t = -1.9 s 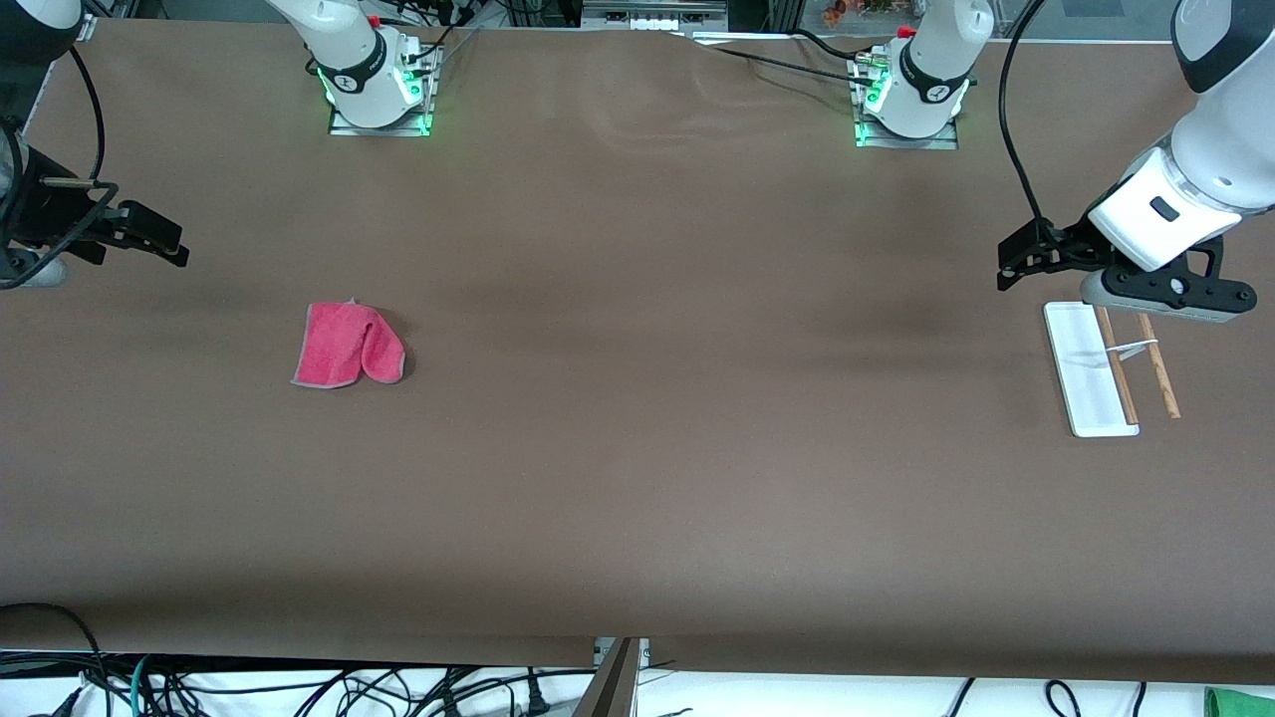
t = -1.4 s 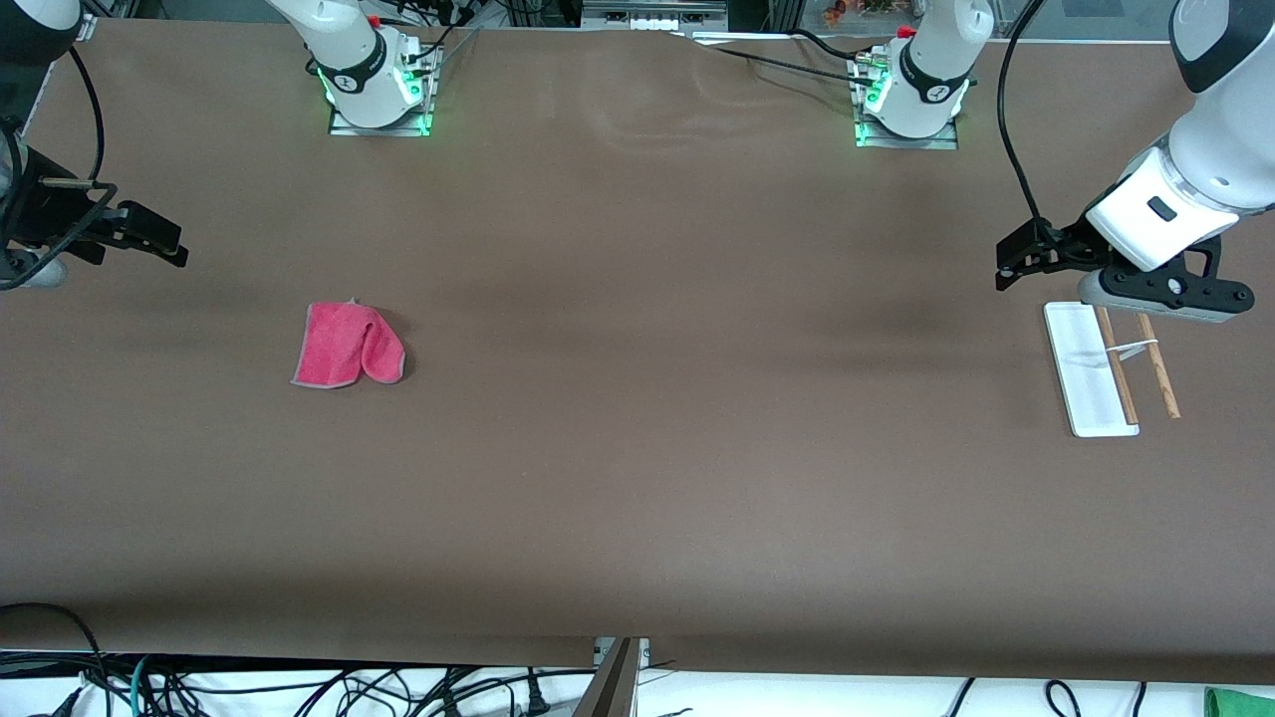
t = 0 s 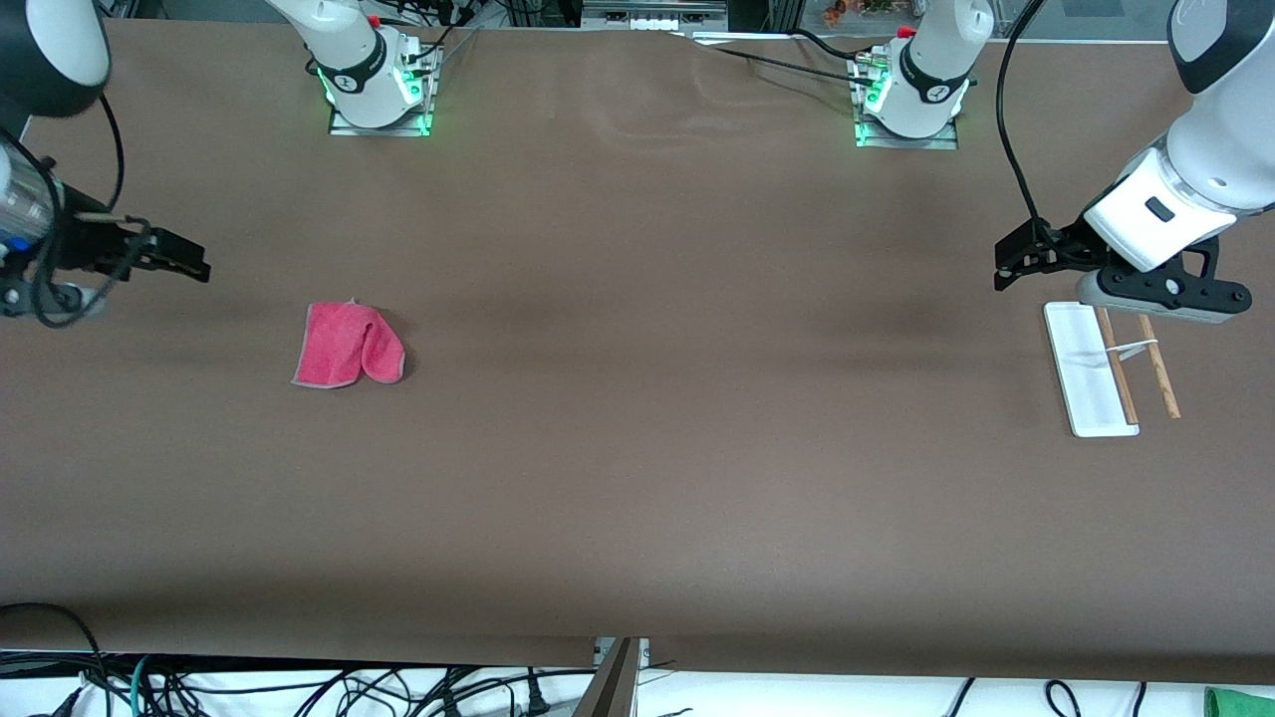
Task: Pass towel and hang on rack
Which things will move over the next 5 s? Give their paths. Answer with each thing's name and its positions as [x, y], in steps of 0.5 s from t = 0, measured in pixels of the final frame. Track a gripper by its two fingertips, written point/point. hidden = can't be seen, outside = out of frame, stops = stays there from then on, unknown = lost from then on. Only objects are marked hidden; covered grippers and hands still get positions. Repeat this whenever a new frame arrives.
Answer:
robot's left gripper: [999, 283]/[1076, 295] [998, 282]/[1075, 295] [997, 281]/[1074, 293] [996, 281]/[1073, 293] [995, 279]/[1071, 291] [995, 278]/[1071, 291] [995, 278]/[1071, 291] [995, 278]/[1071, 291] [992, 278]/[1068, 291] [979, 280]/[1053, 293] [936, 284]/[1006, 301]
robot's right gripper: [130, 274]/[203, 275] [186, 317]/[251, 311] [210, 366]/[266, 343] [246, 401]/[289, 369] [257, 409]/[296, 374] [272, 396]/[306, 363] [282, 389]/[308, 364] [292, 381]/[306, 367] [302, 371]/[303, 370] [302, 377]/[303, 377] [307, 363]/[308, 362]

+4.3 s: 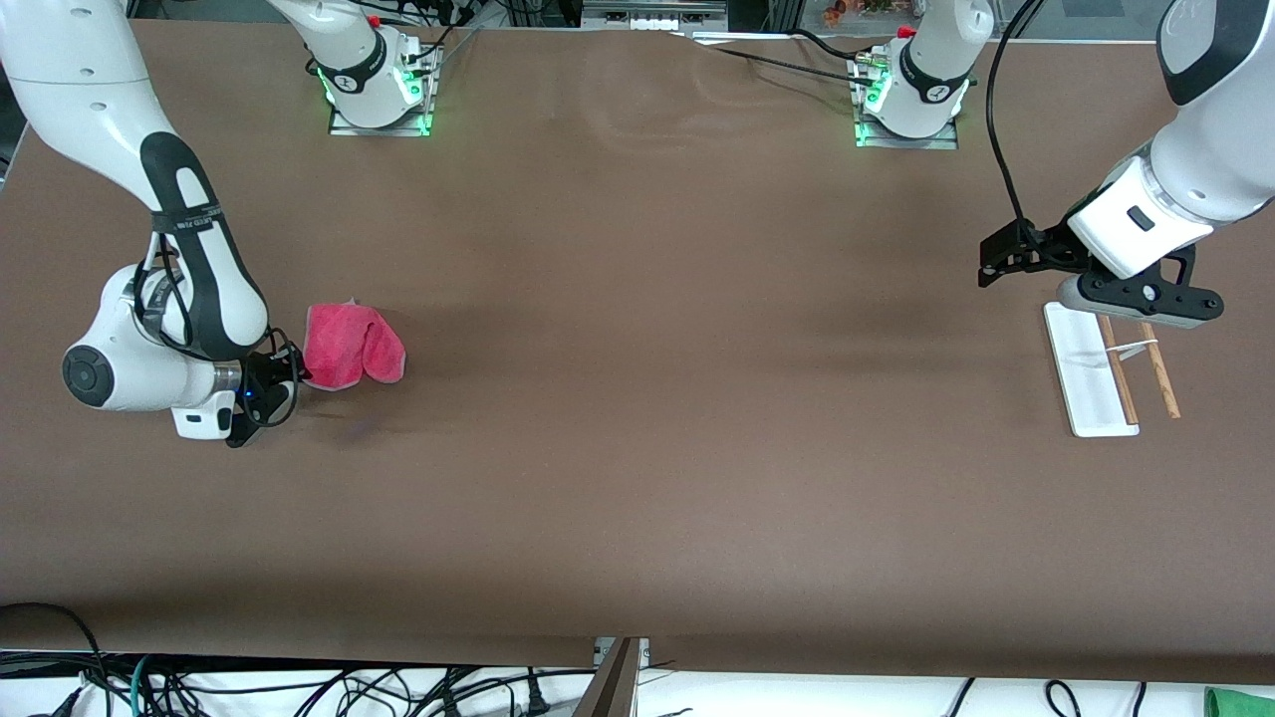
pink towel: [351, 347] [357, 354] [399, 372] [479, 364] [566, 335] [603, 303] [638, 292] [649, 272] [660, 253] stops
robot's left gripper: [983, 279]/[1057, 292] [960, 282]/[1033, 297] [864, 283]/[927, 313] [771, 288]/[813, 331] [721, 283]/[743, 336] [693, 279]/[700, 333] [699, 308]/[699, 358] [680, 309]/[673, 357] [672, 271]/[657, 314] [676, 265]/[659, 298] [674, 270]/[658, 300]
robot's right gripper: [303, 374]/[303, 373] [303, 366]/[304, 366] [352, 351]/[353, 351] [457, 305]/[458, 304] [539, 259]/[540, 258] [604, 236]/[605, 235] [630, 224]/[631, 223] [642, 214]/[643, 213] [672, 193]/[673, 192] stops

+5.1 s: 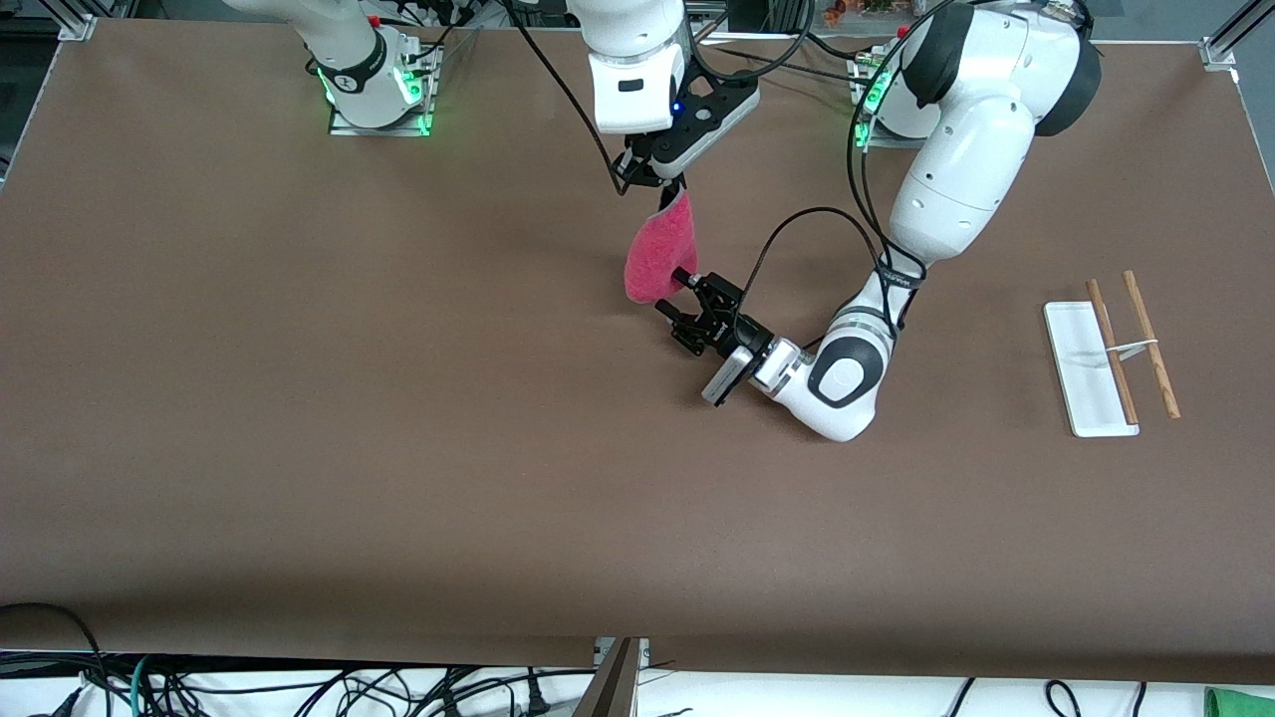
pink towel: [661, 253] [660, 244] [661, 243] [666, 234] [672, 224] [675, 219] [668, 217] [675, 227] [707, 290] [786, 289] [905, 314]
robot's left gripper: [674, 271]/[658, 300] [662, 268]/[653, 284] [655, 272]/[653, 276] [667, 271]/[654, 296] [684, 254]/[665, 277] [691, 244]/[672, 262] [679, 234]/[670, 241] [692, 242]/[691, 242] [717, 245]/[717, 246] [793, 246]/[793, 247] [955, 279]/[954, 280]
robot's right gripper: [674, 190]/[675, 189] [677, 187]/[678, 186] [677, 187]/[678, 186] [675, 171]/[676, 170] [681, 151]/[682, 150] [681, 151]/[682, 150] [681, 151]/[682, 150] [680, 152]/[683, 149] [651, 170]/[698, 135] [571, 184]/[640, 140] [452, 194]/[525, 160]

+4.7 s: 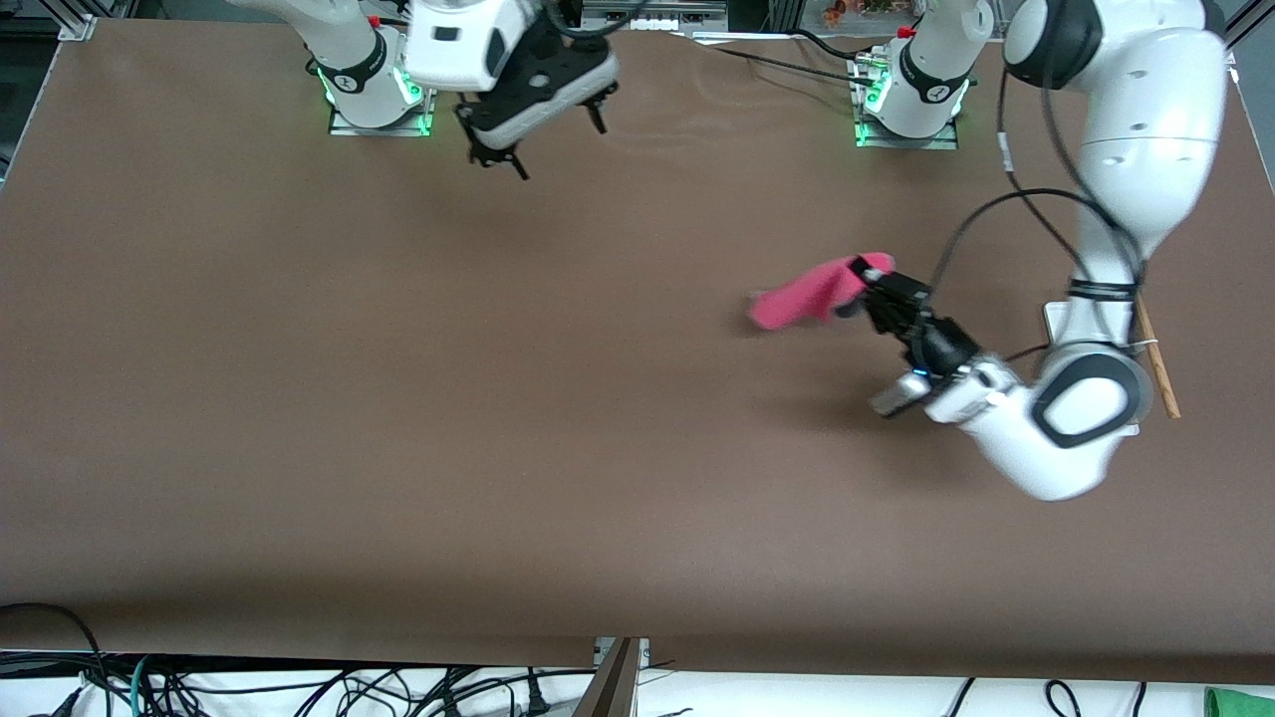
pink towel: [817, 293] [966, 328] [1026, 323] [1073, 330] [1120, 337] [1139, 342] [1114, 352] stops
robot's left gripper: [854, 259]/[854, 260] [1009, 284]/[1008, 285] [1082, 285]/[1082, 286] [1151, 305]/[1151, 306] [1200, 302]/[1200, 303] [1233, 318]/[1233, 320] [1230, 316]/[1239, 338] [1236, 312]/[1257, 360] [1205, 334]/[1241, 392] [1161, 316]/[1217, 373] [1069, 257]/[1134, 301]
robot's right gripper: [524, 174]/[595, 132] [396, 229]/[470, 204] [293, 288]/[365, 282] [173, 295]/[244, 302] [122, 273]/[196, 279] stops

